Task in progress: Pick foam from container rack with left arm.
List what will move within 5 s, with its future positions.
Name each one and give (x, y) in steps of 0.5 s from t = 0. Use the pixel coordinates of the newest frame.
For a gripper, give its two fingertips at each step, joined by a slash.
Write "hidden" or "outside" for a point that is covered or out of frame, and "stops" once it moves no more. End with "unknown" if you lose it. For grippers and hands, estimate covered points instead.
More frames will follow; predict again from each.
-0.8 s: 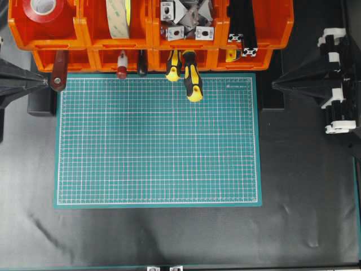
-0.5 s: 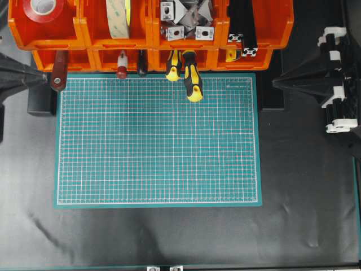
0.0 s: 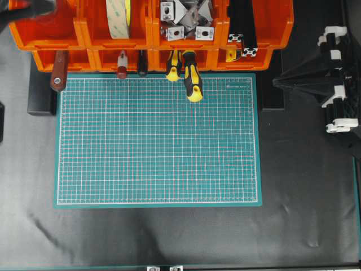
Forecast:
black foam tape roll: (118, 15) (118, 15) (118, 15) (118, 15) (120, 8) (130, 35) (136, 89) (137, 133) (147, 135) (157, 156) (160, 164)
robot's left gripper: (57, 1)/(57, 2) outside outside (122, 2)/outside outside (143, 17)/(146, 25) (145, 167)/(143, 185) (135, 166)/(133, 182) (141, 160)/(138, 176) (138, 129)/(134, 173) (122, 130)/(119, 177)
robot's right gripper: (282, 73)/(282, 65) (282, 74)/(281, 67) (282, 83)/(281, 75) (283, 91)/(281, 84) stops

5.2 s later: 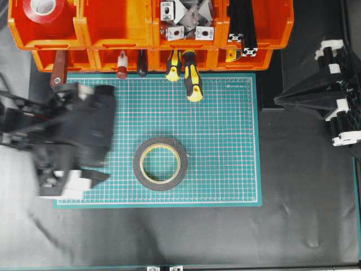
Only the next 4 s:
robot's left gripper: (112, 130)/(106, 179) (55, 110)/(38, 162) (9, 83)/outside (11, 79)/outside (13, 80)/outside (13, 80)/outside (15, 82)/outside (22, 81)/(6, 130) (27, 84)/(12, 132)
robot's right gripper: (284, 92)/(282, 84) (284, 92)/(282, 84) (285, 91)/(284, 84) (285, 91)/(284, 84) (285, 91)/(284, 84) (285, 91)/(284, 84) (285, 91)/(284, 84) (286, 92)/(285, 85) (291, 94)/(290, 86)

